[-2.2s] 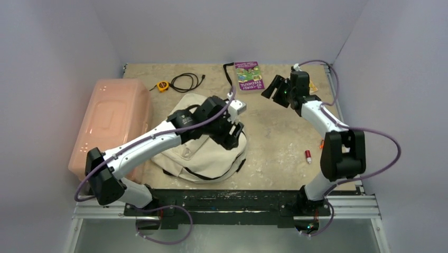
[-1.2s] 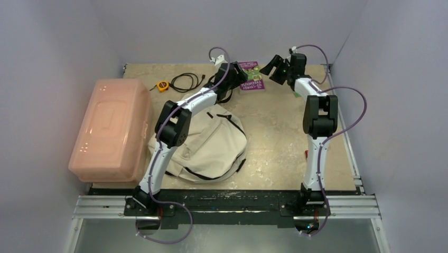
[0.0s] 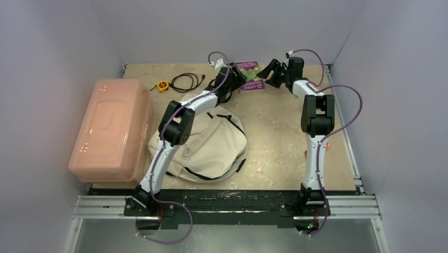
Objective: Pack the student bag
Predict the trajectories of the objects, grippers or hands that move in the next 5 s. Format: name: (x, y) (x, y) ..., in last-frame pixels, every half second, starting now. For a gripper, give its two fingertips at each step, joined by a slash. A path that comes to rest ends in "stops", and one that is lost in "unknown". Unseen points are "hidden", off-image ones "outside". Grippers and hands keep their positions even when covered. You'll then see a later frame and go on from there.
purple paperback book: (250, 75) (250, 75) (250, 75) (251, 76) (251, 76) (252, 78) (256, 94) (265, 114) (266, 116) (272, 114) (277, 113)
robot's left gripper: (236, 82)/(245, 76) (242, 81)/(247, 77) (236, 84)/(245, 78) (239, 82)/(246, 76) (241, 82)/(244, 78) (241, 83)/(245, 79) (246, 97)/(246, 97) (255, 111)/(255, 111) (256, 114)/(256, 114) (245, 116)/(255, 112) (226, 109)/(237, 109)
robot's right gripper: (257, 75)/(265, 81) (256, 75)/(263, 80) (256, 76)/(263, 82) (256, 76)/(263, 82) (264, 73)/(270, 80) (260, 81)/(264, 85) (260, 106)/(262, 109) (268, 118)/(273, 128) (268, 120)/(268, 123) (274, 109)/(275, 111) (268, 110)/(269, 111)

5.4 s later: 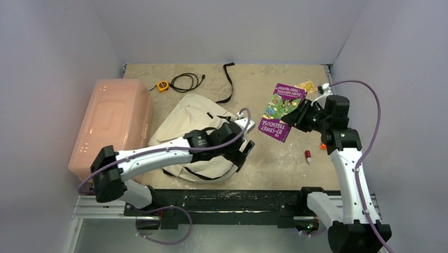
purple paperback book: (283, 112) (279, 127) (262, 140) (232, 159) (222, 147) (212, 133) (211, 132) (207, 133) (203, 136) stops
robot's left gripper: (229, 146)/(244, 157) (223, 145)/(233, 155) (208, 127)/(208, 127) (201, 126)/(201, 126) (202, 129)/(202, 129) (203, 134)/(203, 134) (202, 130)/(202, 130) (206, 130)/(206, 130) (208, 130)/(208, 130) stops
robot's right gripper: (283, 117)/(286, 118) (281, 131)/(285, 133) (264, 145)/(267, 145) (238, 163)/(239, 164) (222, 147)/(223, 150) (213, 133)/(214, 136) (209, 134)/(211, 136) (200, 133)/(204, 135) (210, 133)/(214, 135) (200, 138)/(203, 139) (208, 144)/(211, 145)

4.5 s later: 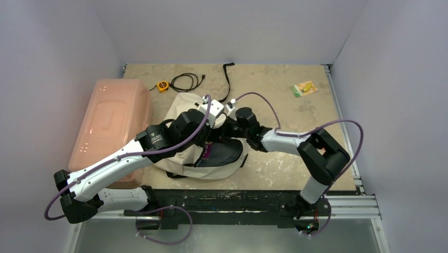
cream backpack with black trim: (200, 138) (200, 138) (200, 139) (200, 140) (199, 143) (198, 145) stops
robot's left gripper: (208, 131)/(208, 131) (209, 132)/(209, 132) (211, 135)/(211, 135) (216, 144)/(216, 144) (220, 160)/(220, 160) (210, 171)/(210, 171) (207, 173)/(207, 173) (207, 173)/(207, 173) (207, 174)/(207, 174) (207, 173)/(207, 173) (203, 168)/(214, 171)
robot's right gripper: (202, 137)/(205, 139) (206, 143)/(209, 145) (210, 137)/(216, 139) (230, 140)/(246, 139) (235, 140)/(240, 140) (242, 154)/(242, 154) (220, 116)/(230, 111) (218, 132)/(221, 124) (214, 132)/(217, 125) (213, 130)/(214, 129) (219, 131)/(219, 131)

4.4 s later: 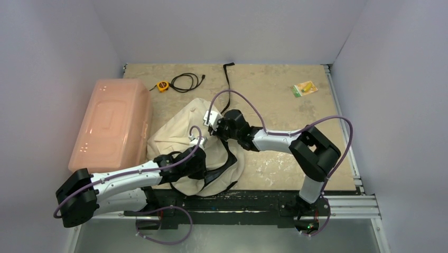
robot's left gripper: (207, 173)/(207, 173) (202, 171)/(212, 173) (197, 142)/(213, 142) (200, 133)/(218, 134) (200, 136)/(217, 137) (199, 134)/(217, 137) (204, 124)/(222, 128) (206, 119)/(218, 118) (213, 124)/(226, 123) (223, 145)/(236, 138) (230, 141)/(230, 141)
robot's right gripper: (213, 131)/(214, 127) (217, 130)/(217, 130) (232, 144)/(232, 144) (223, 144)/(232, 144) (222, 140)/(228, 140) (227, 139)/(227, 139) (225, 139)/(225, 139) (236, 146)/(236, 146) (237, 154)/(237, 154) (237, 150)/(237, 150) (238, 150)/(238, 150)

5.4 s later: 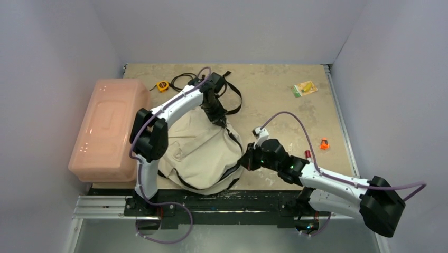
cream backpack with black trim: (198, 149) (196, 140) (197, 143) stops
robot's left gripper: (224, 126)/(224, 126) (217, 110)/(217, 110) (214, 124)/(229, 124) (225, 151)/(239, 158) (219, 145)/(219, 145) (213, 145)/(213, 145) (212, 149)/(212, 149) (218, 158)/(218, 158) (217, 158)/(217, 158) (213, 155)/(213, 155) (212, 157)/(212, 157)
robot's right gripper: (237, 161)/(237, 161) (243, 148)/(245, 148) (241, 137)/(248, 136) (245, 142)/(253, 142) (243, 144)/(251, 144) (229, 140)/(239, 137) (244, 134)/(244, 134) (241, 142)/(241, 143) (246, 133)/(256, 133) (234, 141)/(239, 147) (232, 136)/(233, 145)

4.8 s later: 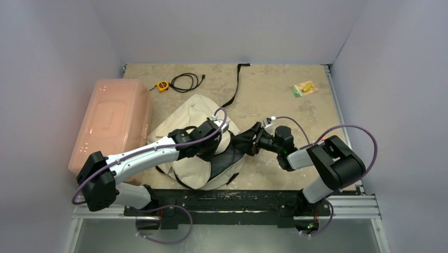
robot's left gripper: (212, 157)/(212, 157) (213, 158)/(213, 158) (213, 159)/(213, 159) (213, 160)/(213, 160) (210, 138)/(223, 141) (221, 124)/(233, 123) (221, 119)/(231, 116) (215, 113)/(227, 109) (223, 166)/(228, 161) (231, 166)/(236, 158) (231, 173)/(236, 166)
robot's right gripper: (233, 138)/(235, 147) (231, 133)/(231, 139) (231, 135)/(231, 137) (232, 134)/(232, 134) (237, 138)/(237, 138) (237, 138)/(237, 138) (242, 161)/(242, 161) (236, 168)/(236, 168) (233, 164)/(233, 164) (234, 169)/(234, 169) (234, 171)/(234, 171)

